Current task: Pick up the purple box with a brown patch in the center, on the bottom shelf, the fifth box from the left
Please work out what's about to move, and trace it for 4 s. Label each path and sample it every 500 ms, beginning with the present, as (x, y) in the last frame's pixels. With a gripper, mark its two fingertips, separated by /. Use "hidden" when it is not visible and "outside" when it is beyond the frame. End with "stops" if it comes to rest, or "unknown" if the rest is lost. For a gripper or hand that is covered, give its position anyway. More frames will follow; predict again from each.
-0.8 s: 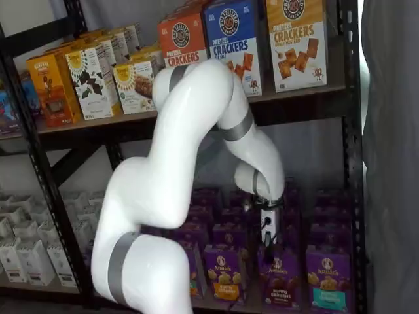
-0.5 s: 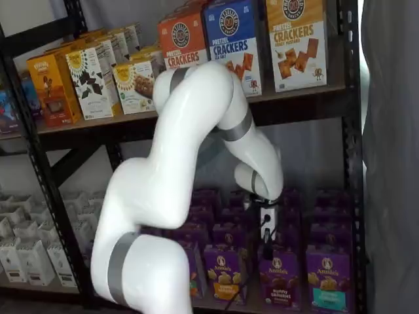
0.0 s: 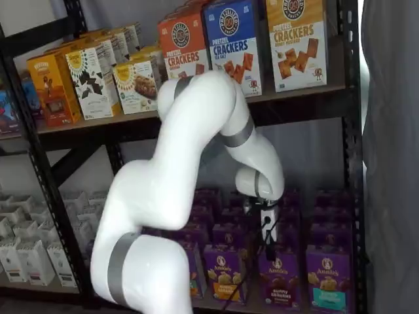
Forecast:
gripper: (271, 258)/(273, 237) (275, 260)/(277, 240) (274, 265)/(276, 245) (274, 268)/(276, 250) (274, 267)/(275, 252) (274, 265)/(275, 255) (274, 264)/(275, 257) (274, 265)/(275, 258) (270, 269)/(270, 262)

